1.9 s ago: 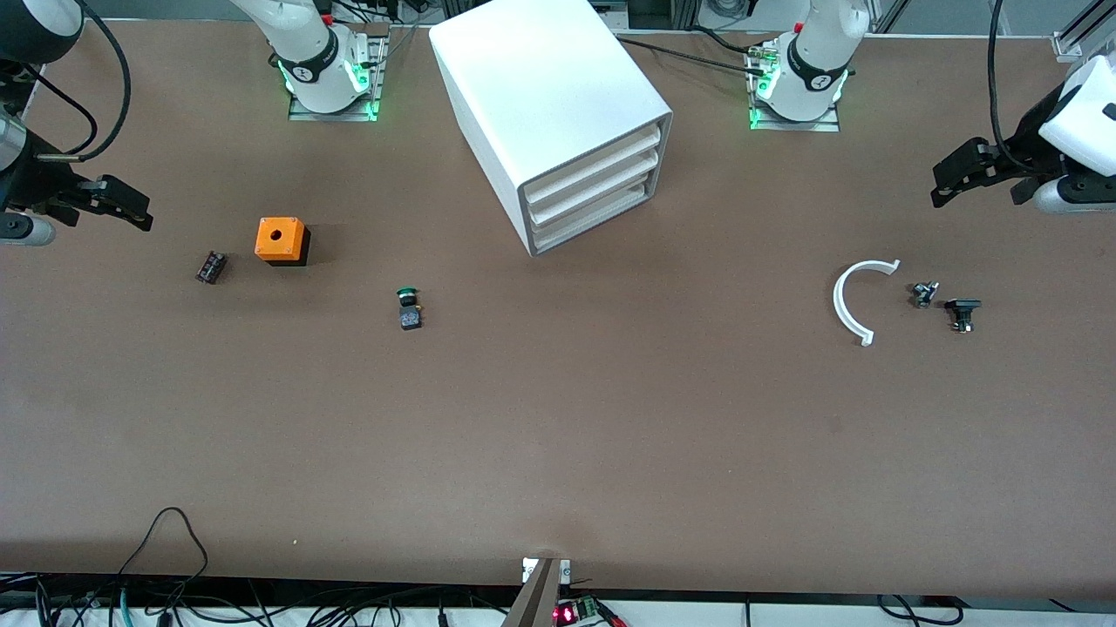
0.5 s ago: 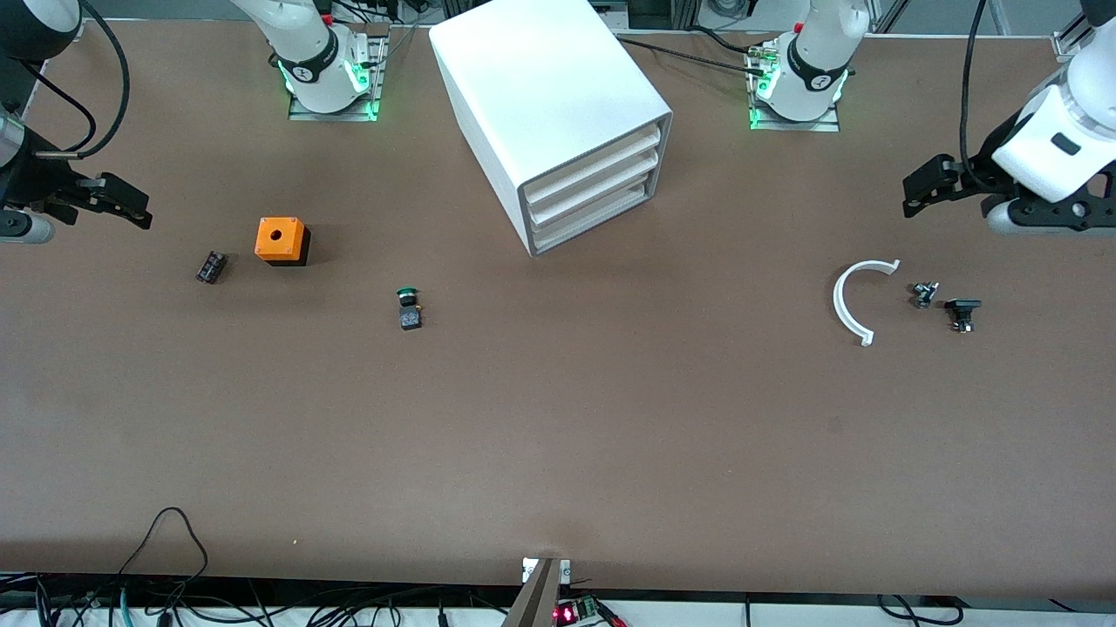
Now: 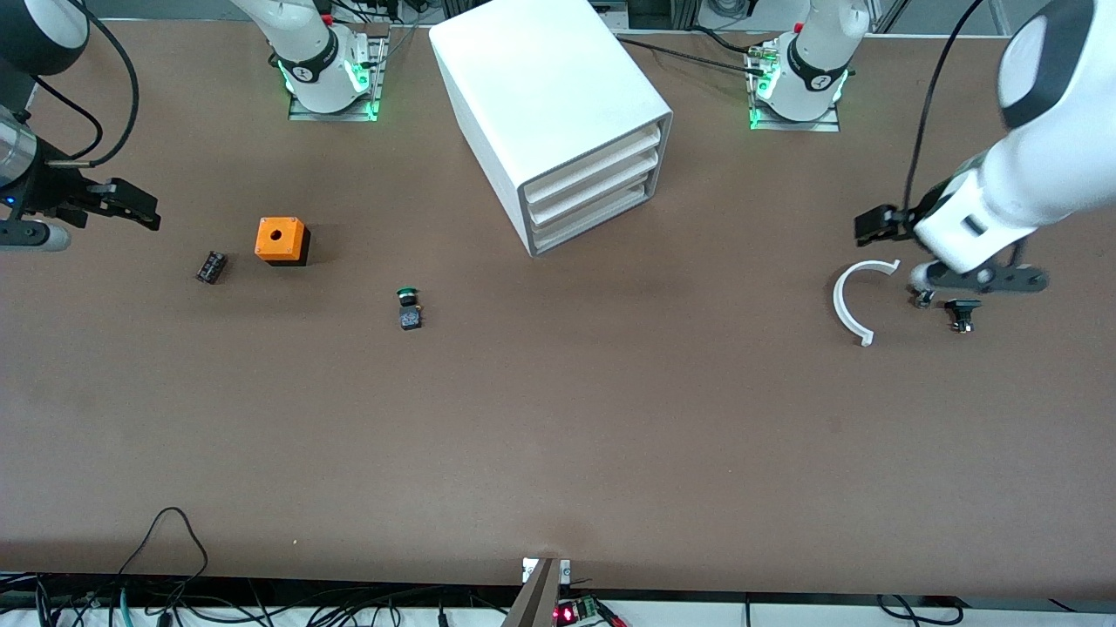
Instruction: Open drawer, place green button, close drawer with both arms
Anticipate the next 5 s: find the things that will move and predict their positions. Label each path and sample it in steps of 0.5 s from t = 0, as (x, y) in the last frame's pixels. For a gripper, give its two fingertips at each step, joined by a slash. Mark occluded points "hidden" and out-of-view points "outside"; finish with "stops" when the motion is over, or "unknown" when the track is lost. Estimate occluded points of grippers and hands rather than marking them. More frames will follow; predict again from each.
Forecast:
white drawer: (563, 176) (563, 176) (563, 176) (563, 176) (563, 176) (563, 176) (575, 188) (596, 211) (603, 221) stops
robot's left gripper: (862, 239)/(927, 242) (783, 260)/(836, 266) (723, 258)/(759, 271) (656, 238)/(676, 253) (615, 199)/(631, 214) (602, 189)/(614, 199) (601, 191)/(606, 195) (642, 247)/(645, 249) (666, 281)/(682, 293) (756, 318)/(780, 334) (885, 285)/(927, 311)
robot's right gripper: (87, 222)/(154, 225) (149, 268)/(211, 265) (233, 310)/(288, 302) (327, 315)/(378, 308) (361, 309)/(408, 300) (379, 301)/(423, 290) (383, 306)/(427, 296) (387, 308)/(427, 299) (396, 311)/(422, 305) (400, 315)/(420, 311) (399, 328)/(419, 323)

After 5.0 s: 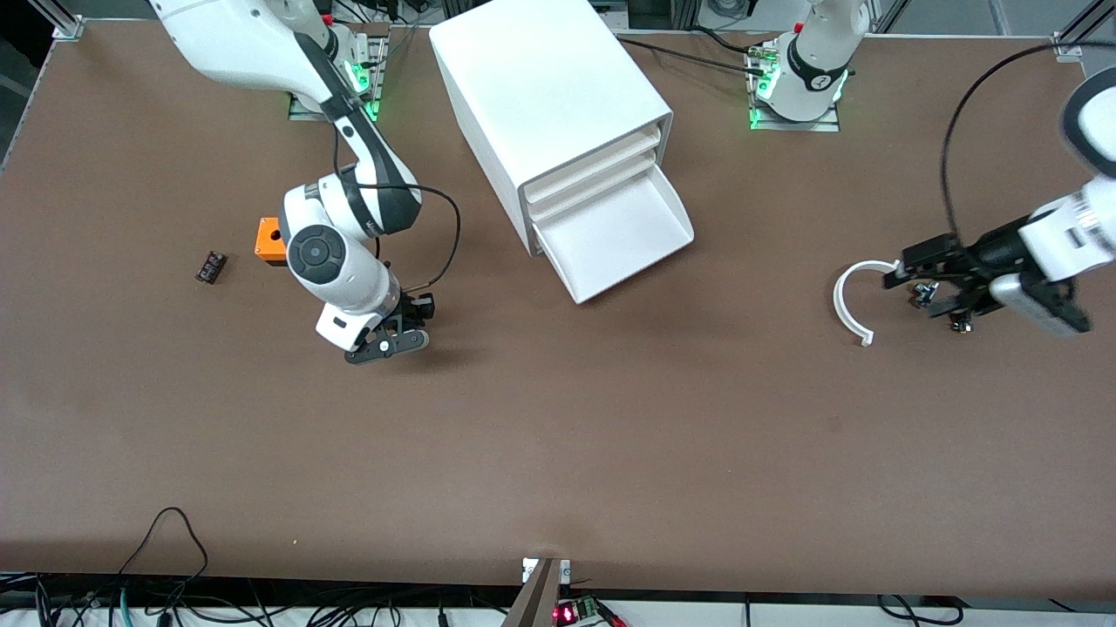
green push button: (408, 317) (432, 345) (525, 291) (566, 264) (593, 245) (609, 234) stops
robot's left gripper: (885, 285)/(927, 311) (972, 234)/(1042, 241) (976, 233)/(1050, 235) (979, 234)/(1053, 234) (981, 234)/(1054, 234) (981, 234)/(1054, 234) (981, 234)/(1054, 234) (981, 235)/(1054, 234) (976, 237)/(1048, 235) (853, 297)/(912, 287) (726, 329)/(770, 315)
robot's right gripper: (399, 328)/(419, 323) (421, 346)/(442, 333) (518, 301)/(528, 279) (606, 256)/(606, 233) (605, 248)/(599, 228) (611, 237)/(604, 218) (612, 242)/(606, 224) (623, 253)/(618, 208) (539, 290)/(554, 237) (386, 319)/(443, 288) (276, 311)/(337, 314)

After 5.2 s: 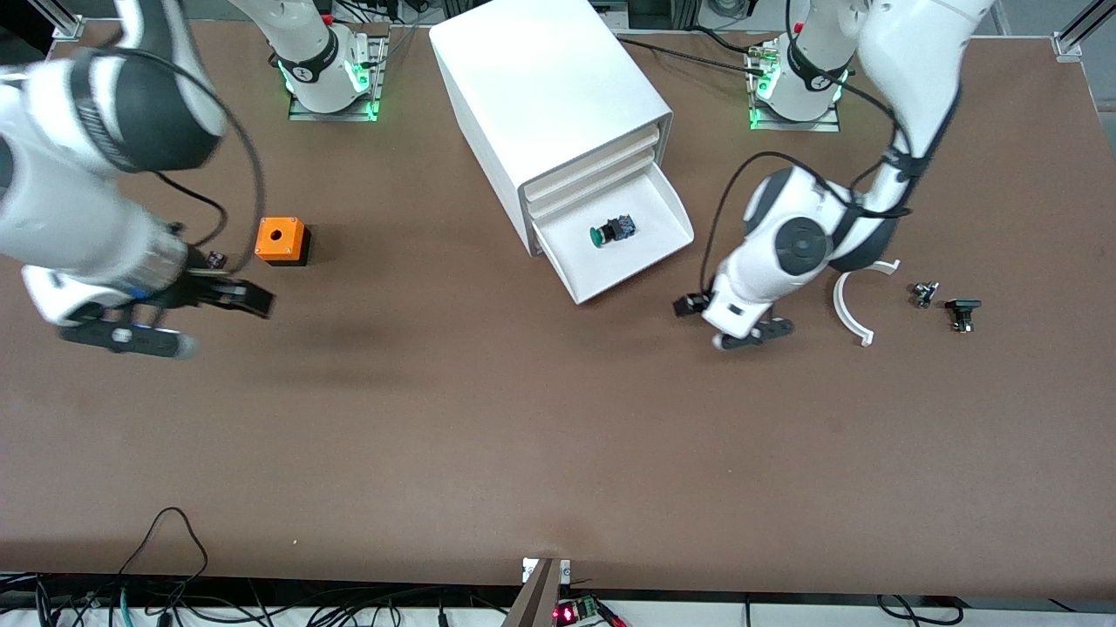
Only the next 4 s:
white drawer: (603, 221) (599, 214) (571, 184) (563, 176) stops
robot's left gripper: (682, 311)/(726, 300) (639, 276)/(684, 272) (604, 231)/(648, 234) (593, 212)/(637, 218) (647, 279)/(695, 276) (786, 260)/(849, 267) (944, 192)/(1021, 206) (938, 199)/(1013, 216) (933, 202)/(1008, 216)
robot's right gripper: (198, 300)/(260, 311) (84, 240)/(153, 253) (70, 225)/(139, 232) stops

